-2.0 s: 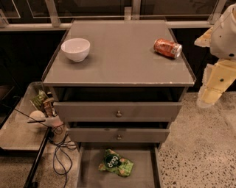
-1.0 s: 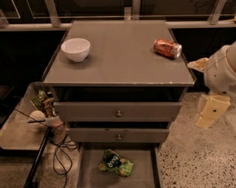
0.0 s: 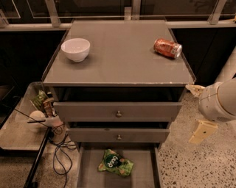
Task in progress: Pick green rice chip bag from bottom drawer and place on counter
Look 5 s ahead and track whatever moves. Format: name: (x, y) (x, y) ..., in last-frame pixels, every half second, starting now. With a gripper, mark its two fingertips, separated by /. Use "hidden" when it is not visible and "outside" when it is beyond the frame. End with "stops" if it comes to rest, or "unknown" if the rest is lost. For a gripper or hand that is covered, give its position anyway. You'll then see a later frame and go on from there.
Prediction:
robot gripper: (186, 87)/(191, 143) (176, 97)/(183, 151) (167, 115)/(173, 164) (165, 129)/(168, 176) (162, 138)/(166, 184) (157, 134)/(158, 181) (155, 133)/(157, 181) (148, 135)/(151, 182) (139, 139)/(140, 184) (133, 141)/(130, 183) (133, 141)/(127, 178)

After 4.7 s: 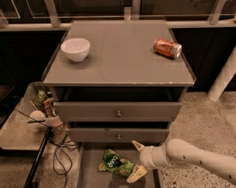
robot gripper: (132, 141)/(128, 182) (134, 141)/(126, 177) (134, 142)/(125, 176) (133, 143)/(125, 177) (131, 145)/(124, 179) (131, 149)/(123, 181) (130, 151)/(123, 183) (130, 152)/(123, 183) (129, 153)/(122, 183) (129, 154)/(119, 183) (128, 156)/(118, 181)

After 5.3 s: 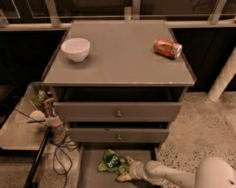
green rice chip bag: (115, 164) (114, 164) (114, 164) (115, 164) (117, 164) (119, 165) (122, 165) (126, 161) (129, 157) (130, 155) (131, 153)
robot gripper: (126, 157)/(117, 180) (122, 160)/(118, 175) (121, 161)/(119, 171) (121, 161)/(121, 169) (124, 162)/(124, 168) (126, 162)/(126, 168) (130, 163)/(129, 168) (134, 159)/(133, 163) (138, 155)/(138, 159) (139, 152)/(139, 157) (140, 150)/(140, 155)

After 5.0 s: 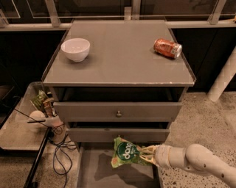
green rice chip bag: (131, 153) (131, 153) (132, 151) (133, 144) (132, 129) (131, 118) (130, 119) (133, 107) (135, 96) (136, 85) (136, 73)
robot gripper: (140, 150)/(140, 155) (141, 150)/(140, 156) (144, 149)/(143, 156) (145, 143)/(145, 150) (143, 126)/(144, 133) (142, 115)/(143, 122) (141, 116)/(142, 123) (145, 105)/(146, 112) (147, 93)/(148, 100) (148, 80)/(148, 87) (149, 66)/(149, 74)

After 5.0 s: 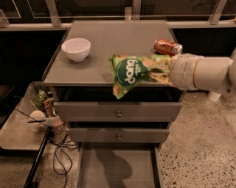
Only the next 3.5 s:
green rice chip bag: (136, 73) (134, 53) (132, 42) (128, 43) (126, 46) (125, 47) stops
robot gripper: (149, 66)/(149, 74) (145, 47)/(145, 54) (142, 36)/(142, 42) (139, 38)/(138, 44) (136, 42)/(135, 47) (136, 44)/(134, 48) (136, 44)/(134, 48) (138, 39)/(131, 53)

